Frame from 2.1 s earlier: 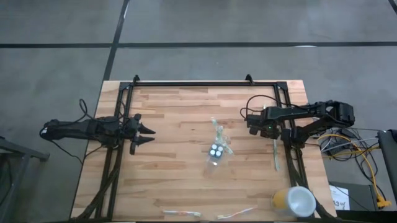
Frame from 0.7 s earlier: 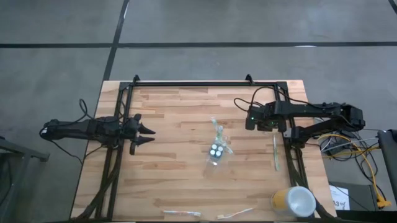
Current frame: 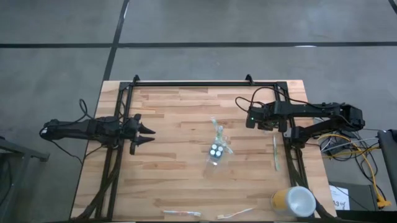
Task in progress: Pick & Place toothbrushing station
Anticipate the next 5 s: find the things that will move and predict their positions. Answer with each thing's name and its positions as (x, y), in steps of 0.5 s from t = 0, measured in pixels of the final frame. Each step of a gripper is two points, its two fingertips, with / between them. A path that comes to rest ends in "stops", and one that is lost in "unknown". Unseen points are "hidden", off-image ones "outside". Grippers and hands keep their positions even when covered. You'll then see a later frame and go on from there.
wrapped pale toothbrush: (265, 120) (264, 120) (264, 121) (261, 122) (255, 121) (249, 120) (244, 127) (241, 135) (237, 143) (230, 144) (225, 143)
robot's right gripper: (262, 128)/(262, 128) (262, 128)/(266, 129) (261, 132)/(265, 133) (262, 134)/(265, 135) (259, 133)/(259, 133) (250, 134)/(250, 134) (258, 142)/(258, 142) (255, 146)/(255, 146) (248, 148)/(248, 148) (239, 149)/(239, 149) (233, 148)/(233, 148)

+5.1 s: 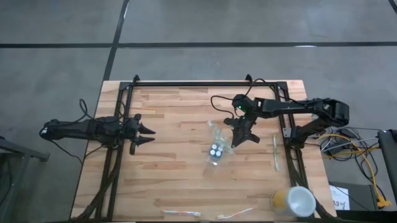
robot's right gripper: (232, 147)/(232, 147) (229, 143)/(229, 143) (228, 143)/(229, 143) (227, 141)/(230, 143) (229, 133)/(232, 135) (245, 131)/(248, 132) (253, 133)/(255, 134) (266, 150)/(271, 150) (276, 160)/(282, 160) (280, 169)/(286, 168) (278, 170)/(284, 169)

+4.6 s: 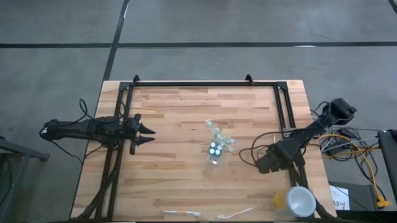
wrapped green toothbrush: (275, 153) (275, 153) (275, 153) (275, 153) (275, 153) (276, 153) (275, 154) (272, 157) (264, 149) (252, 139) (241, 134)
robot's right gripper: (280, 170)/(285, 169) (276, 170)/(281, 169) (276, 171)/(281, 170) (278, 171)/(285, 169) (276, 171)/(282, 169) (276, 172)/(279, 171) (277, 171)/(277, 171) (277, 177)/(277, 177) (266, 164)/(266, 164) (253, 149)/(253, 149) (241, 149)/(241, 149)

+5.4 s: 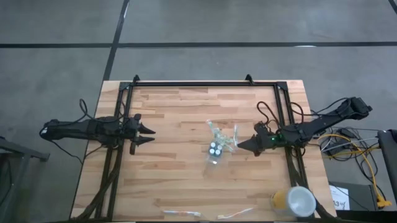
wrapped green toothbrush: (236, 136) (235, 136) (233, 137) (229, 138) stops
robot's right gripper: (237, 146)/(237, 146) (238, 141)/(238, 141) (234, 142)/(234, 142) (228, 142)/(228, 142) (225, 137)/(225, 137) (226, 134)/(226, 134) (225, 140)/(225, 140) (222, 139)/(222, 139) (222, 141)/(222, 141) stops

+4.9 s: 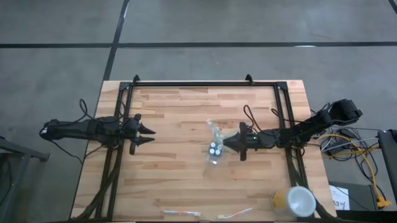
robot's right gripper: (222, 141)/(223, 143) (224, 137)/(224, 140) (229, 133)/(228, 135) (234, 133)/(233, 132) (238, 129)/(239, 126) (239, 127)/(240, 123) (240, 134)/(241, 129) (244, 162)/(243, 156) (247, 183)/(245, 176) (252, 202)/(250, 196) (255, 211)/(252, 204)

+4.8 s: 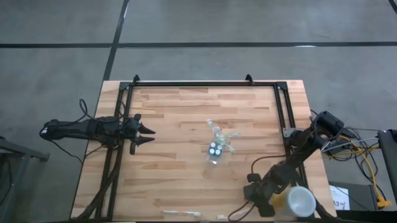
wrapped orange toothbrush: (236, 214) (236, 214) (236, 214) (236, 214) (236, 214) (236, 214) (236, 210) (242, 196) (247, 181) (249, 175) (248, 175)
robot's right gripper: (254, 206)/(251, 199) (256, 215)/(253, 209) (256, 214)/(253, 208) (255, 211)/(253, 205) (252, 216)/(250, 209) (252, 216)/(250, 210) (252, 210)/(252, 210) (256, 196)/(256, 196) (263, 179)/(263, 178) (263, 175)/(263, 173) (263, 175)/(263, 172)

